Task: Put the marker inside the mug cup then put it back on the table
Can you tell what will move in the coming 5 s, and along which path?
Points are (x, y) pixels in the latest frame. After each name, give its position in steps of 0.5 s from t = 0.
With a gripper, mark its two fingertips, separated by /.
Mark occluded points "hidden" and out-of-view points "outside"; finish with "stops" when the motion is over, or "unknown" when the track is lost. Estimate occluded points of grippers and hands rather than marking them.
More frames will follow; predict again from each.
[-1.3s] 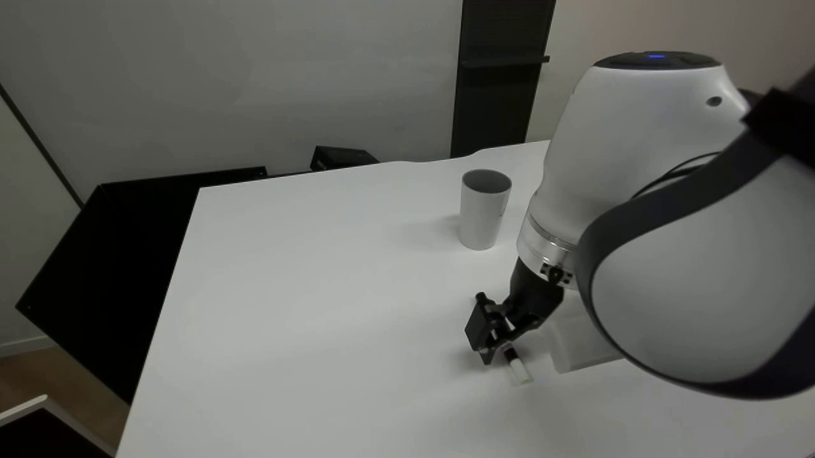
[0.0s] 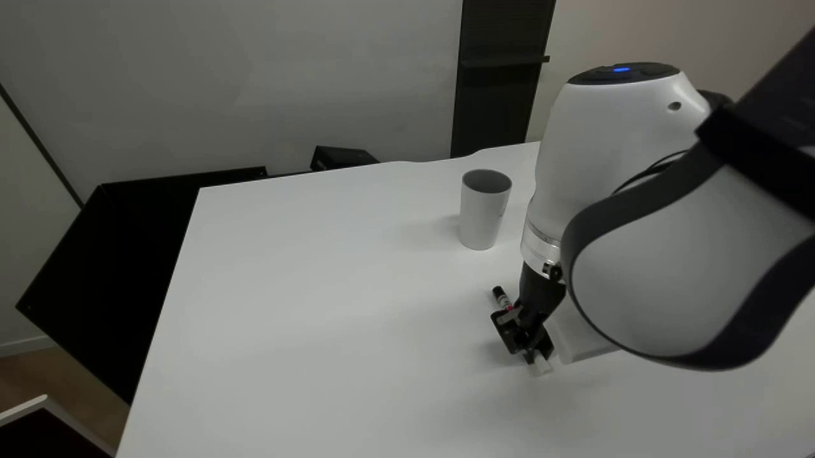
black marker with white cap: (521, 331) (533, 274) (542, 221) (528, 192) (515, 163) (500, 149) (485, 163) (475, 180) (484, 204) (481, 211) (481, 211)
gripper: (540, 353)/(520, 358) (558, 300)/(538, 302) (562, 238)/(541, 236) (587, 198)/(564, 195) (545, 161)/(525, 154) (495, 154)/(477, 145) (473, 165)/(456, 156) (473, 183)/(458, 173) (482, 196)/(458, 180) (495, 180)/(448, 160) (508, 153)/(457, 139)

